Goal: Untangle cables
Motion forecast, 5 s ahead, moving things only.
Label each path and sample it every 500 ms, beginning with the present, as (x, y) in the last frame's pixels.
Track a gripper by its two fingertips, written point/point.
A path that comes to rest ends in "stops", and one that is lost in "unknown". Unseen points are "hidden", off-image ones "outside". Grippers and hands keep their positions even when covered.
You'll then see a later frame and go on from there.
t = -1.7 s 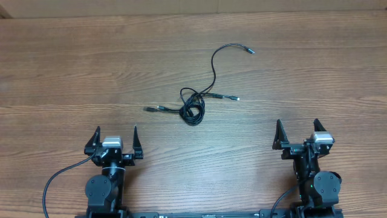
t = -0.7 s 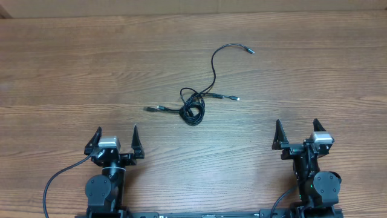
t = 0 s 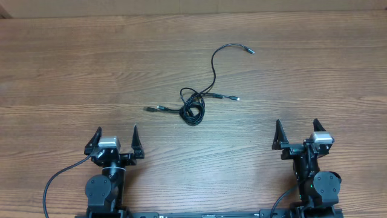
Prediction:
robot's left gripper: (102, 128)/(134, 127) (102, 128)/(134, 127) (102, 128)/(134, 127) (102, 128)/(134, 127) (101, 128)/(134, 126) (81, 139)/(125, 145) (103, 104)/(143, 115) (149, 97)/(149, 97) (174, 112)/(174, 112) (175, 95)/(186, 95) (173, 94)/(186, 94)

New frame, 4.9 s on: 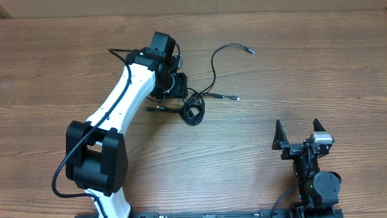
tangled black cables: (197, 99) (197, 99) (197, 99) (197, 99) (197, 99) (197, 98) (195, 99) (193, 98) (192, 99) (191, 101) (190, 104)
robot's left gripper: (174, 95)/(187, 94) (172, 94)/(188, 93) (169, 90)/(190, 90) (175, 94)/(183, 94) (177, 96)/(184, 95) (188, 97)/(188, 97) (183, 93)/(183, 93) (170, 92)/(170, 92) (169, 107)/(186, 105) (177, 108)/(185, 107) (180, 115)/(180, 115)
robot's right gripper: (280, 122)/(313, 120) (280, 122)/(313, 120) (280, 122)/(313, 120) (280, 122)/(313, 120) (280, 122)/(313, 120) (284, 120)/(316, 114) (245, 93)/(263, 91) (213, 110)/(221, 113) (201, 112)/(210, 116) (196, 108)/(205, 112) (190, 112)/(201, 117)

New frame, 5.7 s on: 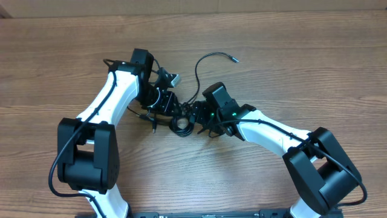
tangled black cables: (187, 110) (188, 110) (190, 111) (191, 112) (192, 113) (192, 113) (195, 115) (195, 115) (198, 114) (203, 114) (205, 115)
robot's left gripper: (174, 113)/(181, 114) (168, 113)/(178, 114) (175, 119)/(175, 119) (182, 120)/(182, 120) (184, 121)/(184, 121) (184, 120)/(184, 120) (187, 124)/(187, 124) (186, 123)/(186, 123) (188, 123)/(188, 124) (184, 122)/(190, 125) (194, 122)/(198, 124)
robot's right gripper: (187, 116)/(205, 123) (195, 109)/(217, 121) (198, 106)/(220, 119) (204, 113)/(204, 113) (200, 111)/(208, 115) (193, 107)/(214, 118) (204, 113)/(204, 113) (194, 115)/(199, 119) (193, 121)/(194, 121) (197, 115)/(204, 120) (205, 114)/(214, 121)

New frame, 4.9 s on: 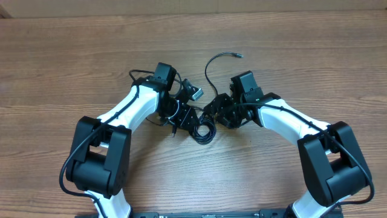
tangled black cables: (204, 114) (206, 116) (207, 117) (205, 118) (204, 120) (207, 119) (209, 119) stops
robot's left gripper: (194, 121)/(198, 124) (192, 123)/(197, 125) (200, 128)/(202, 129) (196, 130)/(196, 130) (195, 131)/(195, 131) (196, 129)/(197, 130) (195, 128)/(200, 132) (200, 135)/(202, 136) (195, 141)/(200, 141) (195, 136)/(195, 136) (198, 129)/(198, 129)
robot's right gripper: (205, 111)/(215, 120) (209, 118)/(216, 123) (209, 117)/(216, 123) (205, 114)/(209, 118) (215, 119)/(215, 119) (208, 124)/(208, 124) (222, 115)/(222, 116) (221, 115)/(221, 116) (221, 115)/(222, 116) (219, 114)/(223, 119) (220, 107)/(223, 113)

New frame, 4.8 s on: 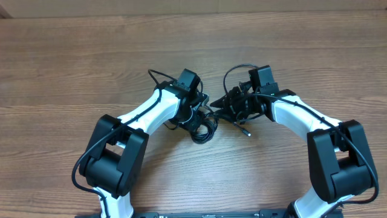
tangled black cables: (209, 116) (213, 121) (215, 133) (213, 132) (211, 130) (210, 128) (209, 126) (201, 121) stops
robot's left gripper: (194, 127)/(195, 127) (199, 130)/(199, 130) (198, 129)/(198, 129) (191, 126)/(191, 126) (193, 125)/(193, 125) (193, 125)/(193, 125) (190, 124)/(191, 124) (174, 123)/(174, 123) stops
robot's right gripper: (212, 107)/(215, 113) (221, 114)/(226, 119) (211, 121)/(219, 132) (208, 116)/(215, 129) (207, 112)/(214, 125) (204, 112)/(210, 126) (211, 118)/(211, 118) (224, 108)/(225, 111) (197, 112)/(204, 123) (190, 114)/(194, 119) (192, 117)/(192, 117)

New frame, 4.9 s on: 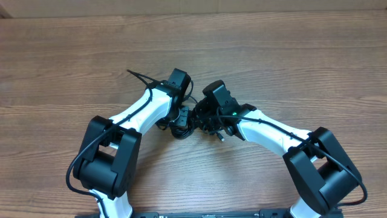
tangled black cables: (200, 121) (200, 121) (200, 119) (200, 119) (200, 119) (201, 118) (202, 117) (199, 116) (194, 117) (192, 115) (186, 110)
robot's left gripper: (173, 123)/(173, 123) (173, 123)/(173, 123) (173, 123)/(173, 123) (173, 123)/(173, 123) (173, 123)/(173, 123) (172, 123)/(174, 123) (172, 122)/(174, 123) (171, 123)/(173, 123) (165, 99)/(176, 100) (168, 117)/(171, 118) (160, 109)/(167, 111)
robot's right gripper: (191, 116)/(193, 119) (195, 118)/(195, 118) (210, 108)/(216, 116) (198, 112)/(207, 124) (198, 120)/(198, 120) (204, 114)/(204, 114) (222, 103)/(222, 103) (239, 125)/(241, 127) (223, 123)/(235, 132) (216, 121)/(237, 135) (216, 120)/(237, 134)

